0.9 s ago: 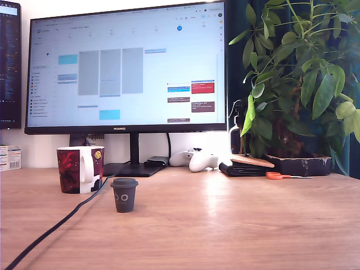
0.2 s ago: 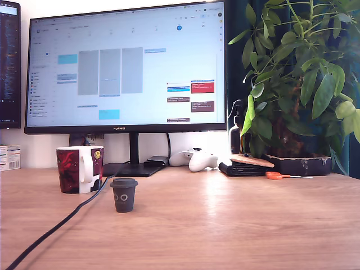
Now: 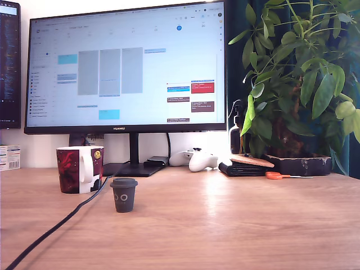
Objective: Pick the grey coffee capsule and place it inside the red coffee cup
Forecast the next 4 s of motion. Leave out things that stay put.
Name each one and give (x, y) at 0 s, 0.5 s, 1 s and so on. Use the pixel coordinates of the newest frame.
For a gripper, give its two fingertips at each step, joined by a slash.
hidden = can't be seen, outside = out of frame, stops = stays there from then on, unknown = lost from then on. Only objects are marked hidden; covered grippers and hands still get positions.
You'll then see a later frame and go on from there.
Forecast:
grey coffee capsule: (124, 195) (124, 195) (124, 195) (124, 195) (124, 194) (132, 164) (125, 113) (84, 120) hidden
gripper: outside (29, 93)/(30, 92) (96, 134)/(106, 129) (113, 173)/(141, 169) (119, 193)/(145, 192) (138, 174)/(152, 172) (122, 108)/(134, 105) (87, 121)/(99, 118) (74, 130)/(96, 126)

